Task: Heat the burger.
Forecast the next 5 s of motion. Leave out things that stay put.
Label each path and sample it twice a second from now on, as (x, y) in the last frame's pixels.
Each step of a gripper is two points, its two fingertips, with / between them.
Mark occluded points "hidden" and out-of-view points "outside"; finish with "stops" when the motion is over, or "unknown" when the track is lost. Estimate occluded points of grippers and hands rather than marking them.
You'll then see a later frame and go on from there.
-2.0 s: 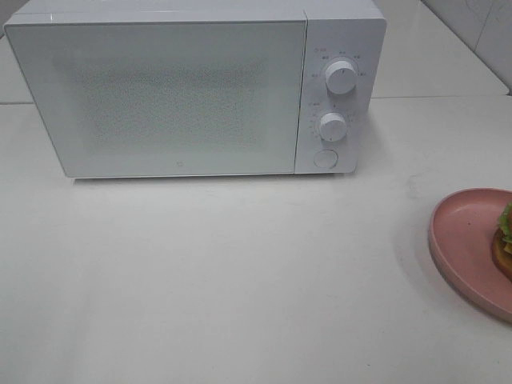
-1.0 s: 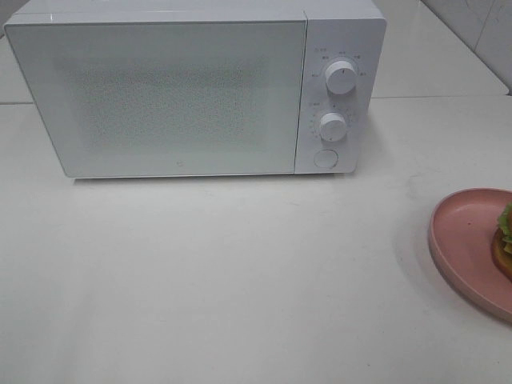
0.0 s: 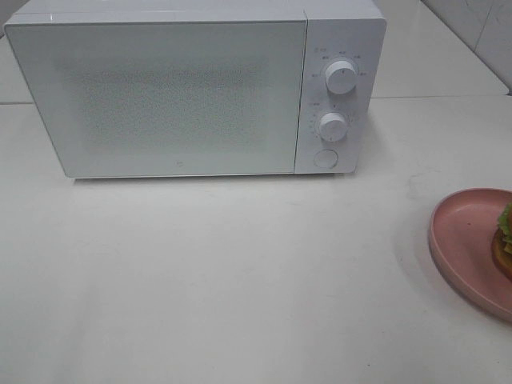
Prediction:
black robot gripper: outside outside outside (385, 141)/(393, 138) (358, 158)/(366, 156) (348, 165)/(356, 163) (360, 166)/(365, 170) (366, 180)/(368, 188) (364, 191)/(365, 198) (343, 175)/(344, 182) (332, 165)/(333, 172)

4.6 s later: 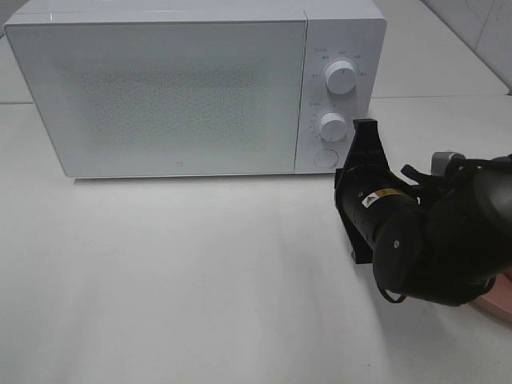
white microwave door: (164, 98) (164, 98) (164, 98) (164, 98) (161, 109) (152, 136) (101, 170) (67, 192) (58, 195) stops
black robot gripper: (339, 172)/(340, 179) (330, 163)/(331, 170) (324, 158)/(325, 163) (324, 156)/(324, 162) (323, 156)/(324, 162) (323, 156)/(324, 162) (324, 154)/(325, 161) (324, 157)/(325, 163) (323, 165)/(324, 170) (323, 186)/(321, 191) (359, 208)/(355, 216)

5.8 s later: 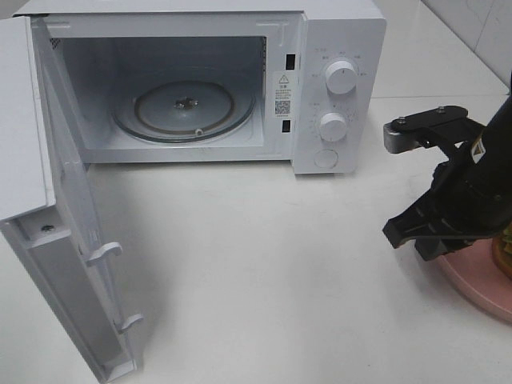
pink plate: (478, 250) (478, 250) (479, 250) (479, 251) (480, 252) (482, 251) (490, 247) (494, 243) (491, 237) (475, 235) (442, 241)
burger with lettuce: (504, 240) (504, 240) (504, 240) (504, 240) (505, 240) (507, 240) hidden hidden hidden hidden (458, 202)
black robot gripper: (432, 244)/(425, 256) (429, 245)/(407, 266) (432, 247)/(407, 270) (437, 251)/(419, 270) (443, 255)/(431, 270) (447, 257)/(439, 270) (468, 260)/(462, 273) (481, 265)/(474, 279) (487, 270)/(481, 285) (475, 275)/(471, 290) (444, 287)/(443, 302)

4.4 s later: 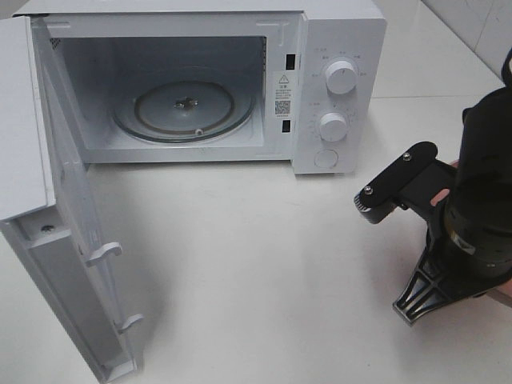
pink plate: (482, 234) (448, 240) (399, 239) (338, 233) (277, 227) (264, 218) (251, 208) (236, 197) (207, 170) (194, 157) (183, 138)
burger with lettuce: hidden (458, 202) (417, 197) (349, 188) (282, 180) (264, 172) (247, 163) (230, 153) (202, 130) (190, 119) (185, 99)
black robot gripper: (481, 272)/(477, 287) (451, 285)/(448, 299) (409, 284)/(408, 298) (360, 275)/(360, 289) (311, 266)/(311, 280) (301, 252)/(301, 267) (290, 239)/(290, 253) (277, 224)/(277, 238) (235, 194)/(235, 206) (217, 178)/(217, 190) (202, 155)/(202, 166)

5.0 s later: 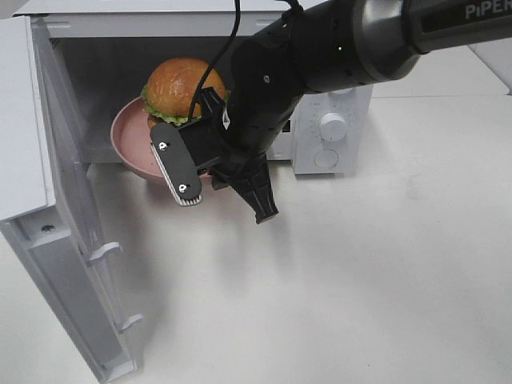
pink plate: (183, 138) (183, 122) (177, 110) (182, 105) (186, 99) (186, 104) stops
burger with lettuce: (185, 99) (181, 85) (178, 76) (182, 72) (187, 68) (187, 73) stops
black robot gripper: (202, 155)/(202, 166) (198, 139)/(198, 150) (190, 126)/(190, 136) (194, 120)/(194, 130) (197, 114)/(197, 124) (193, 106)/(194, 133) (200, 102)/(202, 148) (213, 109)/(213, 157) (248, 128)/(247, 182) (299, 154)/(290, 211) (363, 183)/(335, 238)

